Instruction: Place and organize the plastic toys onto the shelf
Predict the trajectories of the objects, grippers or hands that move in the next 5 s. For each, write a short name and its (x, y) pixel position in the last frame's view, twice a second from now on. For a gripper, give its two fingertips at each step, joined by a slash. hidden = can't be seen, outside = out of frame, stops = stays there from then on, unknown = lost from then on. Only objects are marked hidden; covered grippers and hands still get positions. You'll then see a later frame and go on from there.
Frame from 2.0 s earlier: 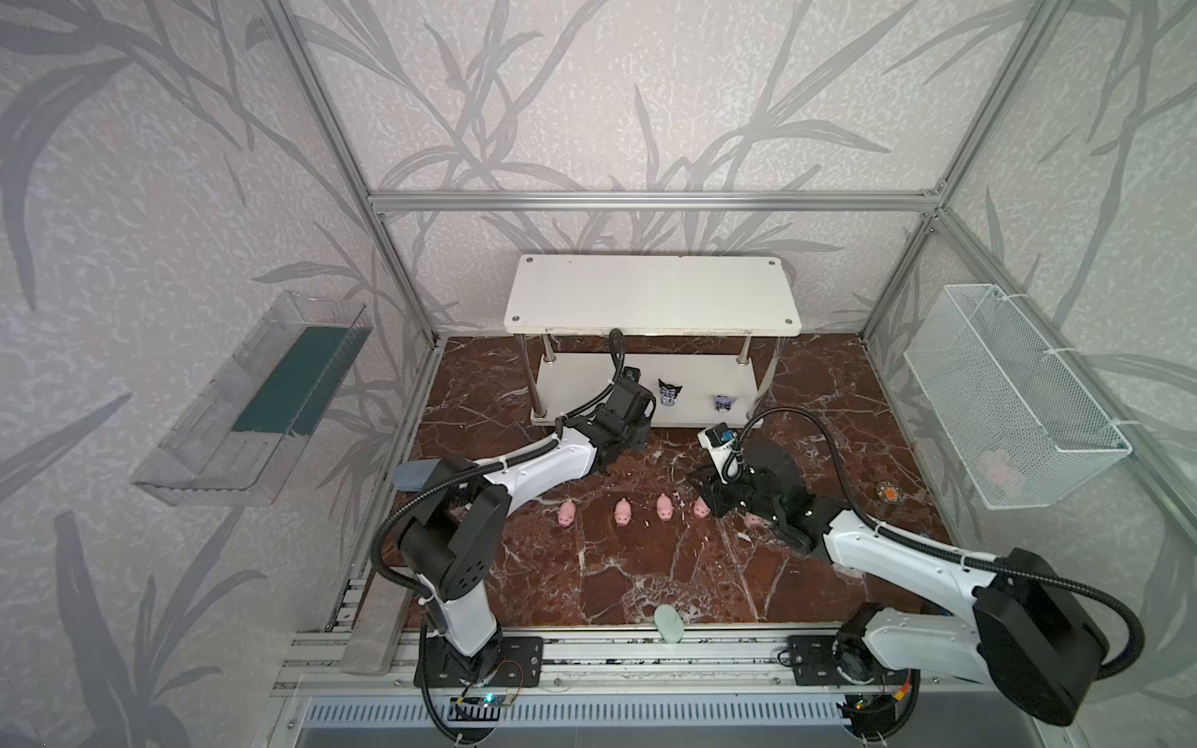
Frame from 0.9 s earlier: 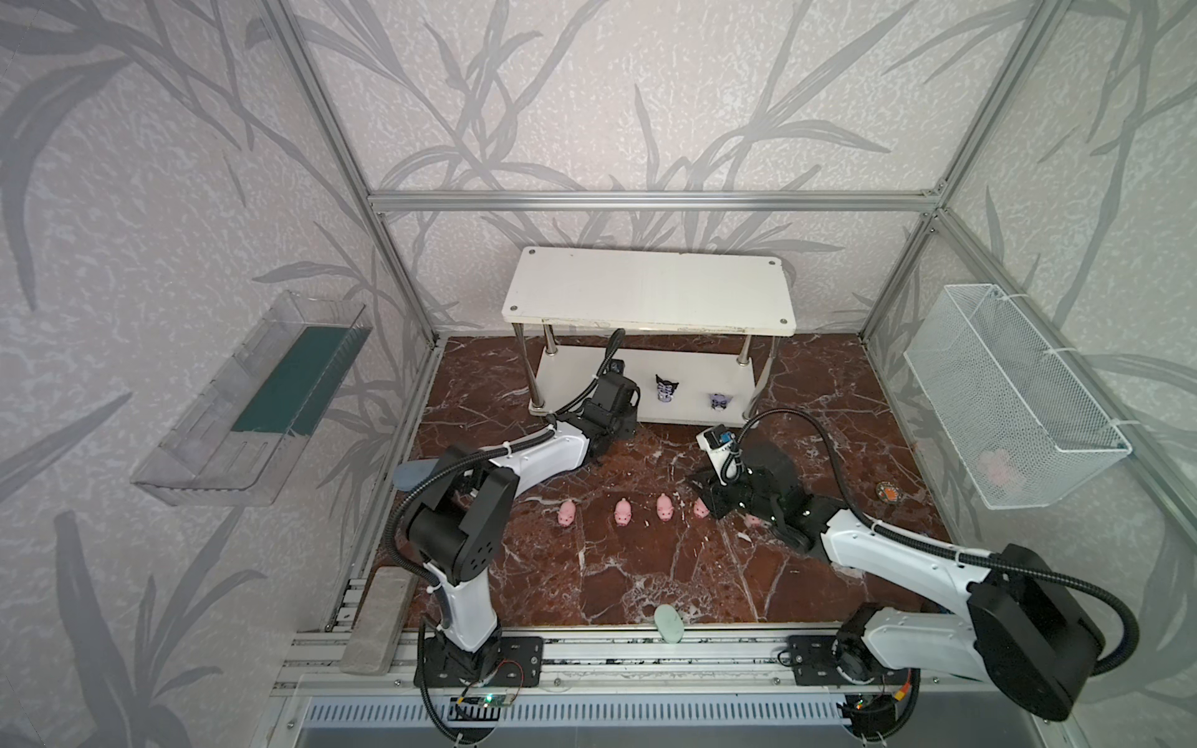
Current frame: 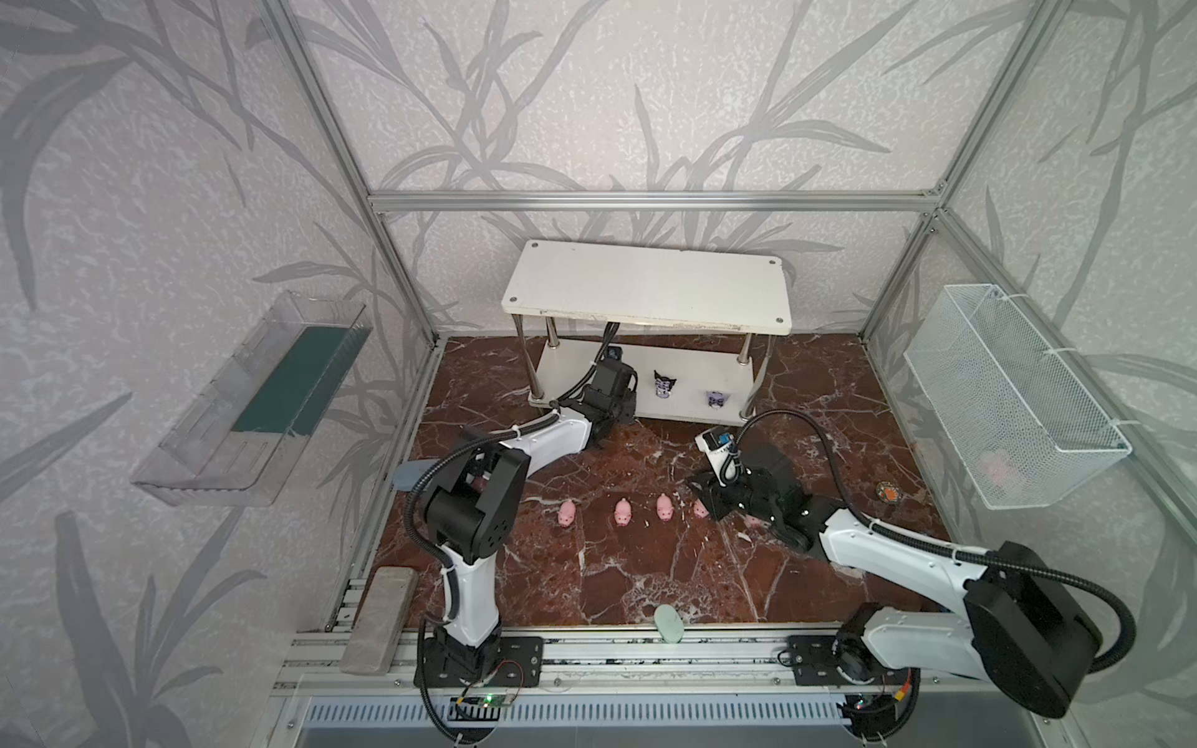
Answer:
robot's left gripper: (611, 394)/(623, 395) (608, 389)/(620, 391) (605, 387)/(617, 388) (598, 384)/(610, 385) (596, 381)/(608, 381) (596, 378)/(607, 378) (595, 377)/(607, 378) (590, 378)/(609, 379) (588, 381)/(608, 382) (588, 395)/(610, 396) (585, 407)/(609, 407)

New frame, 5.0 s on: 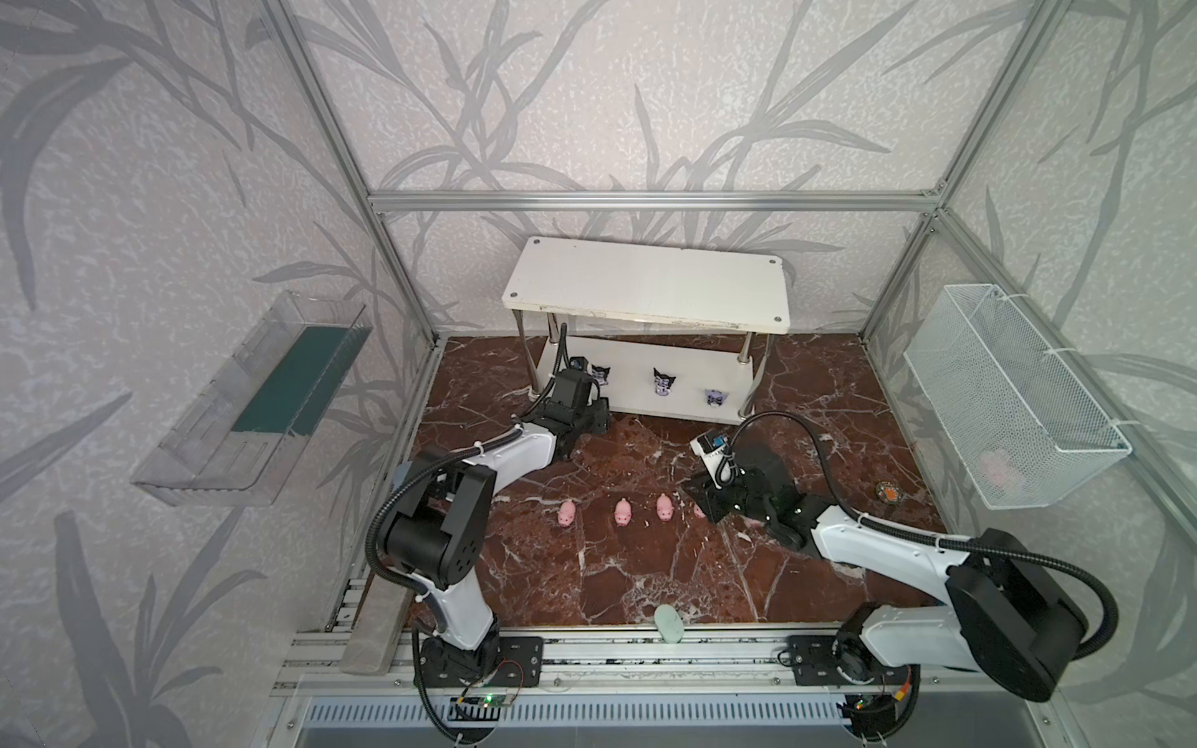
white two-tier shelf: (645, 322) (645, 322) (645, 322) (645, 322) (645, 322) (645, 322) (648, 325) (655, 329) (664, 333) stops
black-eared purple figurine: (598, 374) (598, 374) (598, 374) (598, 374) (598, 374) (598, 375) (599, 379) (605, 386) (613, 391) stops
robot's left gripper: (585, 407)/(609, 407) (574, 433)/(600, 434) (514, 413)/(544, 406) (519, 401)/(546, 395) (527, 372)/(550, 369) (533, 368)/(542, 367) (534, 376)/(543, 375) (540, 386)/(549, 385) (547, 397)/(559, 396) (535, 391)/(566, 388) (502, 425)/(544, 416)
robot's right gripper: (681, 486)/(689, 480) (683, 482)/(692, 477) (688, 478)/(696, 473) (691, 473)/(699, 468) (693, 473)/(702, 468) (692, 472)/(701, 467) (691, 471)/(700, 466) (691, 471)/(700, 467) (691, 471)/(700, 467) (691, 470)/(701, 465) (728, 490)/(753, 484)

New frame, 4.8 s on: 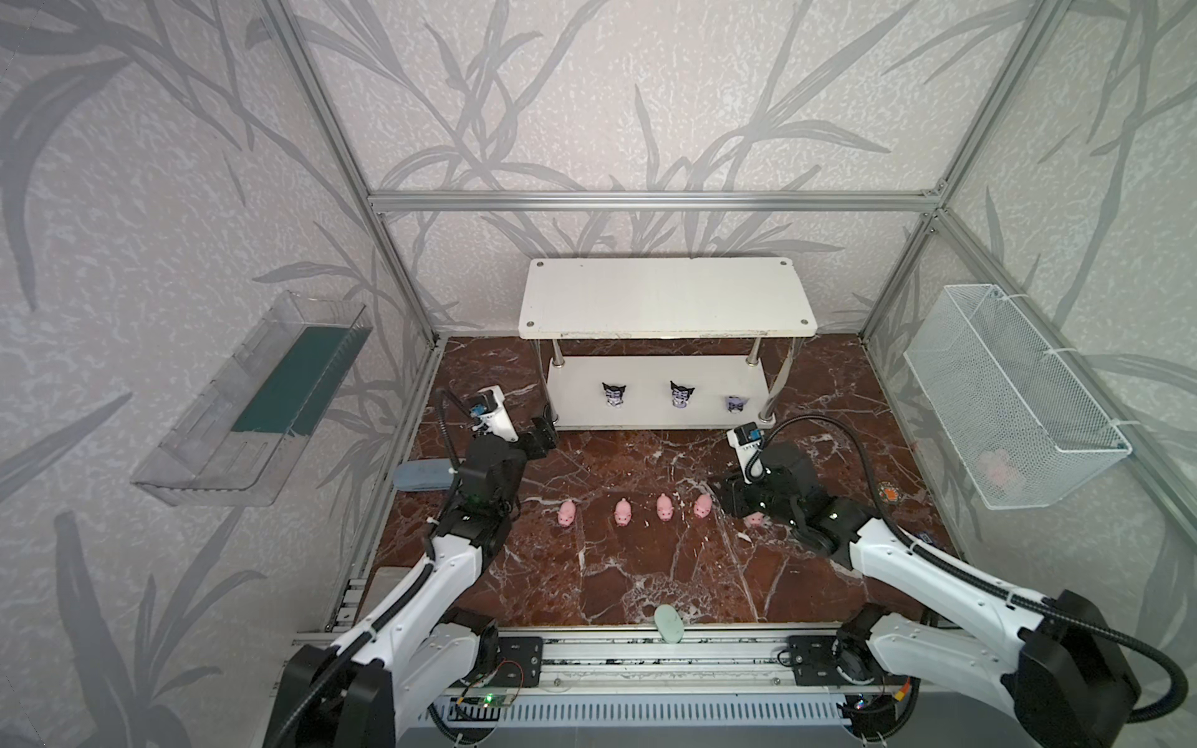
robot's left gripper: (510, 410)/(548, 403) (505, 439)/(545, 429) (507, 437)/(547, 427) (508, 437)/(548, 427) (510, 436)/(550, 426) (515, 437)/(553, 428) (526, 446)/(565, 439) (531, 449)/(570, 442) stops
robot's right gripper: (709, 479)/(730, 472) (748, 510)/(776, 507) (745, 516)/(771, 513) (743, 517)/(761, 516) (741, 512)/(760, 511) (751, 508)/(762, 507) (765, 427)/(778, 425) (738, 315)/(751, 313) (744, 280)/(758, 278) (749, 291)/(764, 289) (744, 291)/(770, 287)

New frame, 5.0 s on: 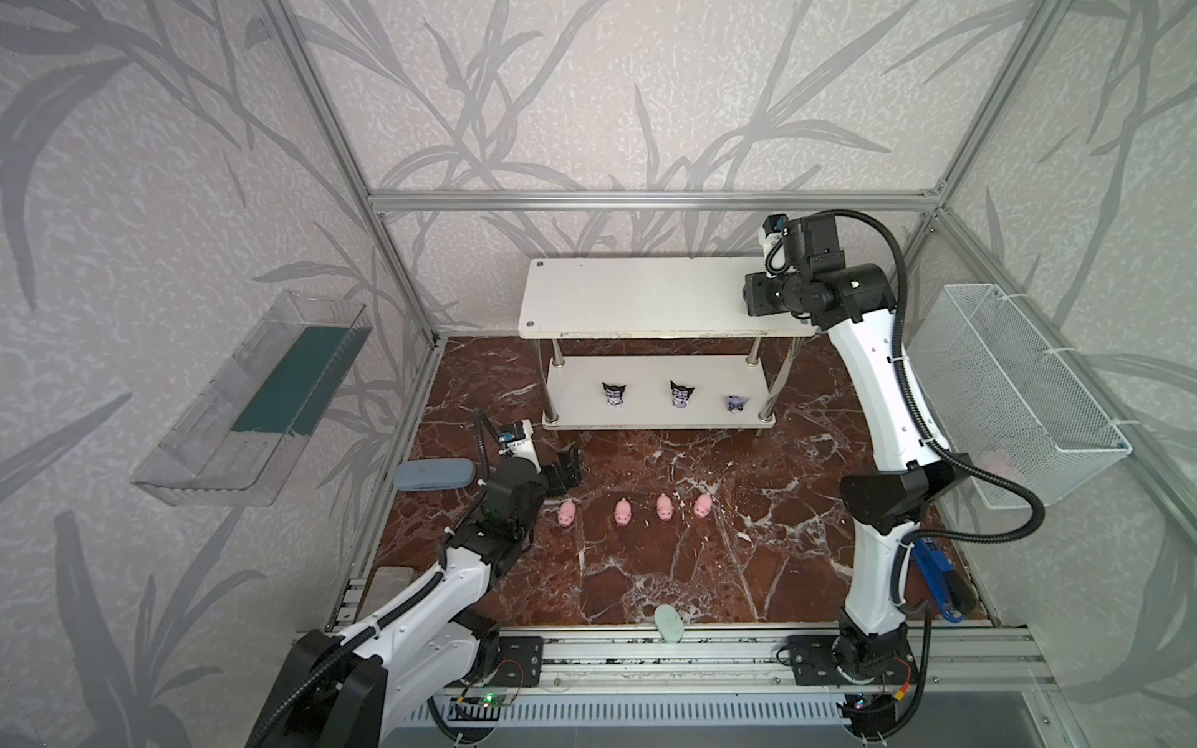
robot's right gripper: (744, 291)/(770, 288) (779, 318)/(814, 308) (752, 473)/(780, 462) (705, 522)/(732, 518) (685, 513)/(714, 512) (684, 508)/(710, 507) (689, 510)/(709, 509) (687, 507)/(708, 506) (694, 506)/(703, 505) (729, 465)/(739, 464) (711, 359)/(723, 356)

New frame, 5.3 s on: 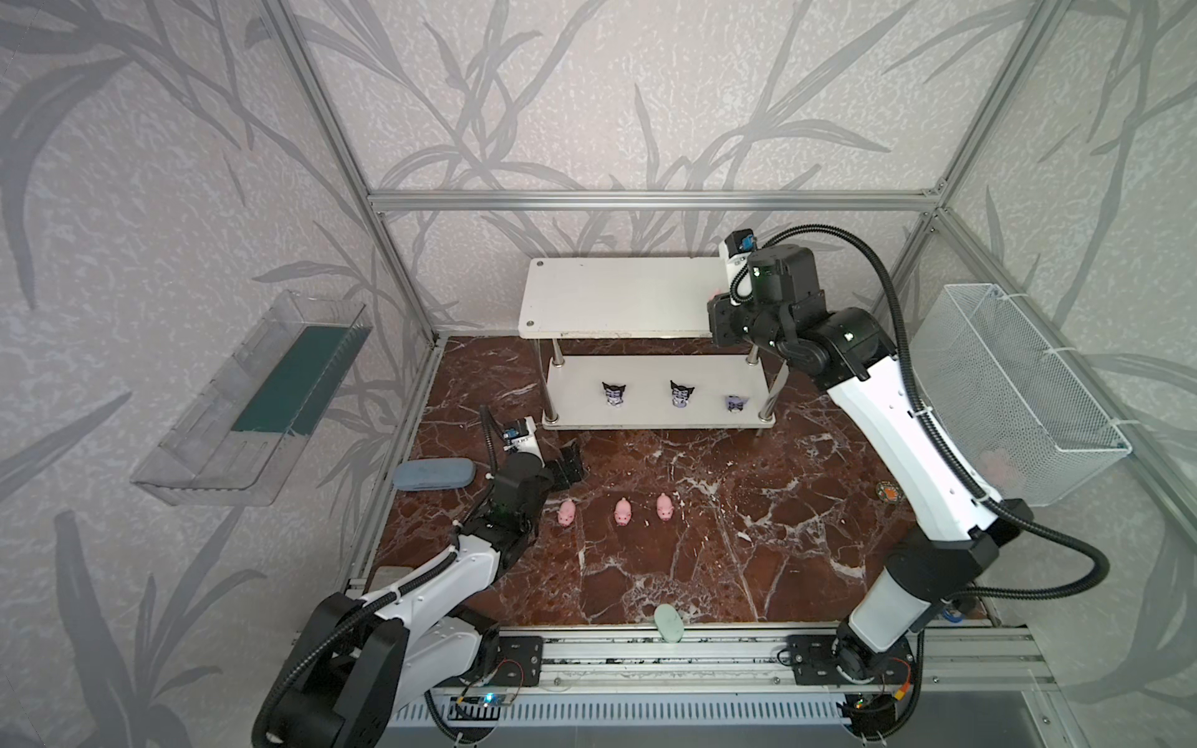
robot's right gripper: (708, 307)/(719, 304) (696, 291)/(708, 288) (718, 291)/(730, 289) (719, 292)/(733, 290) (714, 290)/(736, 286) (712, 280)/(743, 274) (740, 366)/(772, 352) (693, 508)/(720, 494) (643, 519)/(671, 504) (644, 515)/(669, 502) (652, 515)/(669, 507)

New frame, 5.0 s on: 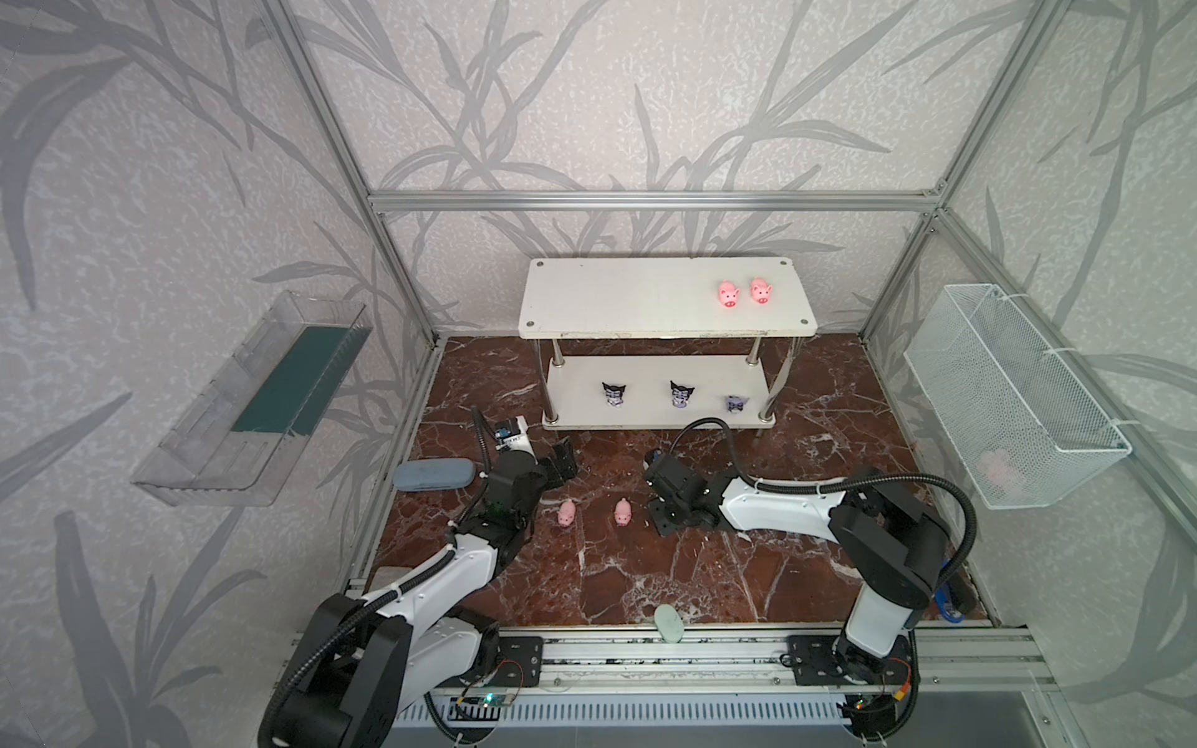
robot's right gripper: (652, 515)/(669, 507) (665, 509)/(674, 505) (678, 386)/(690, 381) (658, 296)/(671, 292) (671, 296)/(683, 293) (679, 293)/(692, 291) (681, 293)/(697, 290) (682, 295)/(703, 292) (675, 296)/(701, 292) (671, 279)/(706, 272) (691, 301)/(730, 288)

